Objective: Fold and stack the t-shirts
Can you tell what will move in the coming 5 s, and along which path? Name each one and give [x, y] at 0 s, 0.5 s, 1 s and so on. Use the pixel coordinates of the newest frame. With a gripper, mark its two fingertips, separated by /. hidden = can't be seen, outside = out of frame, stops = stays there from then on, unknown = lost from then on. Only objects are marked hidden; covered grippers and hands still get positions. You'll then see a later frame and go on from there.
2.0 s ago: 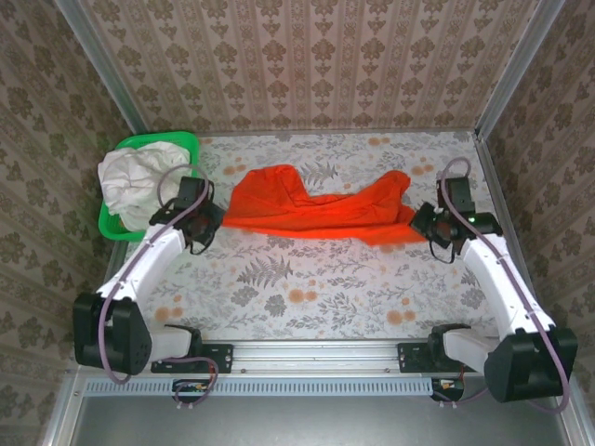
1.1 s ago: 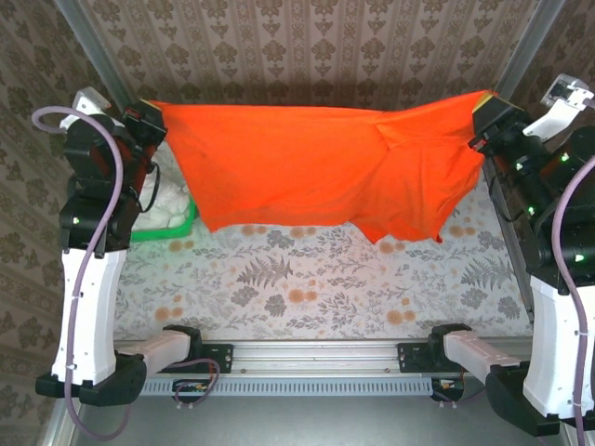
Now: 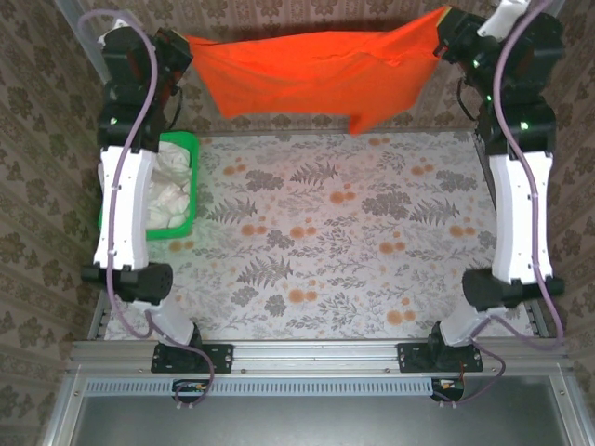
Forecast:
orange t-shirt: [318, 72] [318, 165] [318, 185] [319, 200] [319, 210] [319, 211] [319, 212] [319, 211] [319, 206] [320, 201] [320, 197]
robot's left gripper: [178, 40]/[178, 40] [213, 195]/[213, 195] [218, 242]/[218, 242] [215, 264]/[215, 263] [213, 260]/[213, 260] [213, 263]/[213, 263] [214, 264]/[214, 264] [214, 263]/[214, 263] [213, 259]/[214, 259] [210, 236]/[210, 236] [210, 223]/[210, 223]
robot's right gripper: [449, 11]/[449, 11] [413, 196]/[413, 196] [407, 255]/[407, 255] [410, 265]/[410, 265] [405, 261]/[417, 271] [405, 274]/[418, 283] [406, 273]/[410, 276] [410, 282]/[410, 282] [407, 284]/[407, 284] [409, 238]/[409, 238] [403, 208]/[403, 209]

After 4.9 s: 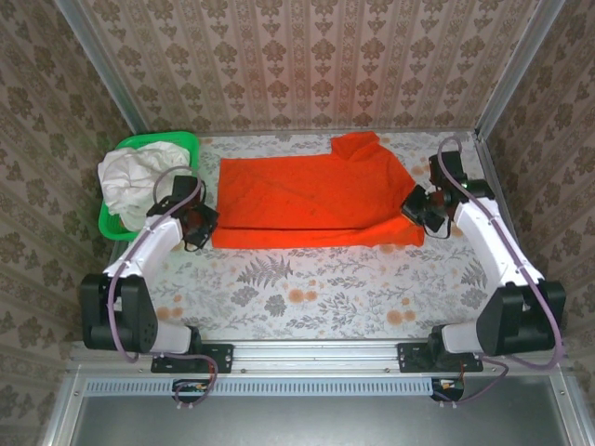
robot's left gripper: [211, 229]/[211, 228] [212, 217]/[212, 217] [215, 214]/[215, 214] [215, 206]/[215, 206] [216, 203]/[216, 203] [219, 206]/[219, 206] [215, 210]/[233, 186] [233, 223]/[254, 201] stops
robot's right gripper: [406, 215]/[406, 215] [400, 198]/[400, 198] [401, 190]/[401, 190] [401, 183]/[401, 183] [402, 180]/[402, 180] [400, 183]/[400, 183] [393, 178]/[407, 187] [360, 210]/[370, 217] [361, 211]/[363, 212] [359, 187]/[359, 187] [353, 171]/[362, 177]

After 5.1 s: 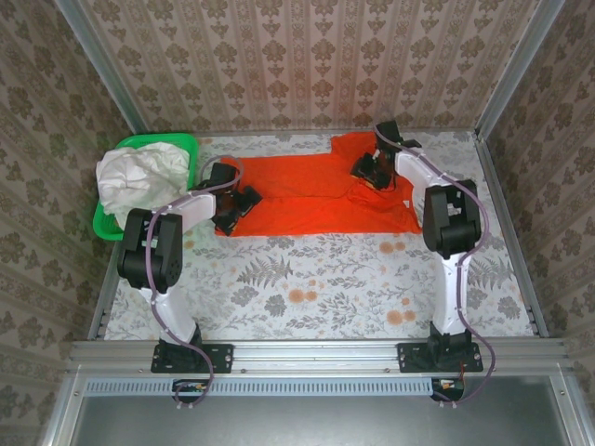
orange t-shirt: [319, 190] [319, 190] [319, 190] [319, 190] [319, 190] [319, 190] [320, 190] [320, 190] [321, 200] [323, 213] [325, 227]
robot's left gripper: [237, 225]/[257, 204] [237, 225]/[257, 203] [237, 225]/[258, 203] [238, 224]/[258, 203] [238, 224]/[259, 203] [238, 225]/[258, 203] [238, 224]/[258, 203] [241, 200]/[263, 180] [233, 224]/[255, 205] [231, 251]/[257, 234] [220, 194]/[244, 176]
robot's right gripper: [356, 175]/[368, 182] [386, 192]/[393, 199] [385, 172]/[385, 172] [377, 164]/[385, 172] [400, 197]/[409, 204] [411, 215]/[411, 215] [416, 201]/[422, 206] [390, 192]/[404, 200] [391, 212]/[403, 221] [398, 244]/[411, 254] [384, 196]/[398, 205]

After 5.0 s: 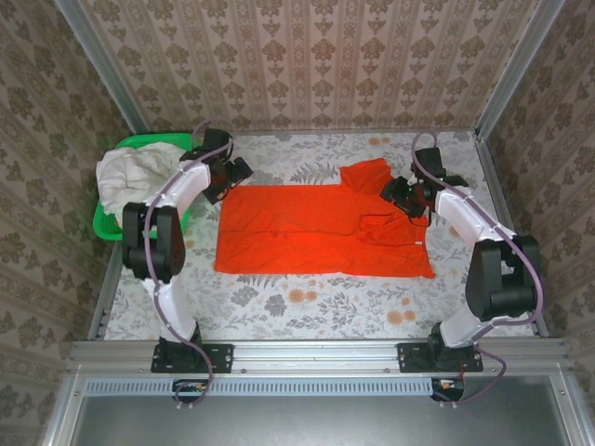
robot's left gripper: [220, 195]/[244, 176] [221, 190]/[233, 180] [225, 193]/[233, 187] [221, 195]/[232, 188] [222, 192]/[233, 184] [223, 192]/[231, 186] [226, 191]/[229, 189] [227, 191]/[229, 190] [227, 191]/[231, 187] [225, 181]/[230, 177] [227, 191]/[232, 186]
robot's right gripper: [385, 196]/[398, 205] [374, 203]/[387, 211] [371, 202]/[384, 210] [372, 177]/[385, 185] [374, 181]/[386, 190] [374, 183]/[386, 192] [379, 174]/[392, 182] [385, 173]/[395, 175] [387, 179]/[397, 181] stops

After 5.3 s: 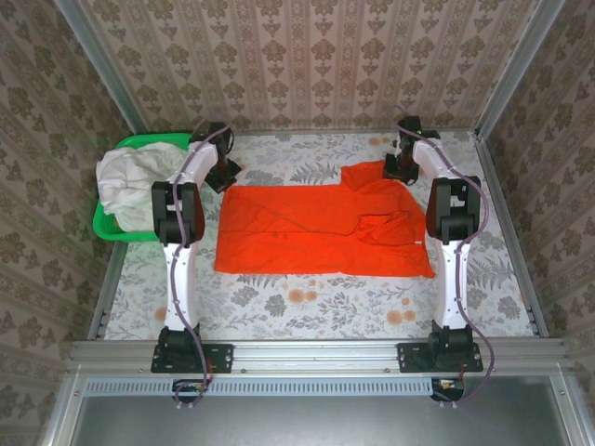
orange t-shirt: [325, 227] [325, 227] [325, 227] [325, 227] [325, 226] [325, 226] [325, 226] [324, 228] [324, 234] [324, 242] [324, 245]
robot's left gripper: [229, 189]/[229, 189] [229, 189]/[229, 188] [229, 189]/[229, 189] [229, 189]/[229, 189] [229, 189]/[229, 189] [229, 188]/[229, 188] [229, 186]/[229, 186] [228, 189]/[228, 189] [229, 197]/[229, 197] [223, 212]/[223, 212] [219, 217]/[219, 217]
robot's right gripper: [388, 178]/[395, 179] [392, 171]/[399, 173] [386, 173]/[395, 175] [390, 175]/[397, 177] [389, 180]/[389, 180] [390, 169]/[390, 169] [393, 166]/[393, 166] [396, 176]/[396, 176] [402, 192]/[402, 192] [412, 217]/[412, 217] [415, 231]/[415, 231]

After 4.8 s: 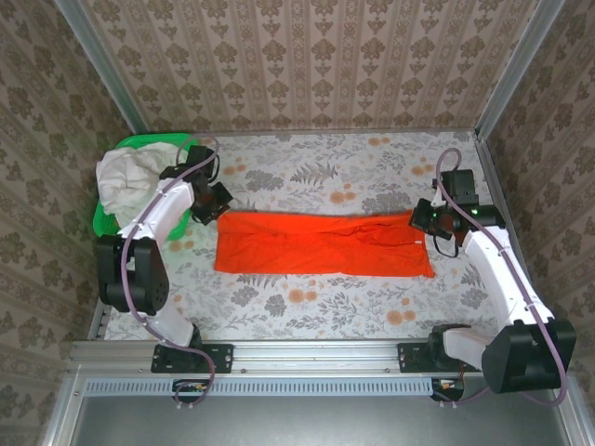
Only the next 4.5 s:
orange t-shirt: [324, 243] [324, 246] [324, 247] [324, 247] [324, 248] [324, 248] [324, 249] [321, 230] [313, 218] [310, 218]
robot's left gripper: [223, 212]/[223, 212] [220, 234]/[220, 233] [221, 256]/[221, 256] [221, 258]/[221, 258] [221, 258]/[221, 258] [212, 260]/[225, 250] [228, 237]/[252, 220] [235, 259]/[261, 245] [238, 256]/[268, 247] [237, 245]/[256, 241]
robot's right gripper: [415, 219]/[415, 219] [412, 247]/[412, 247] [408, 256]/[408, 256] [409, 258]/[409, 258] [409, 271]/[409, 271] [406, 268]/[419, 275] [388, 246]/[407, 258] [383, 214]/[400, 225] [355, 158]/[372, 167] [344, 185]/[357, 195]

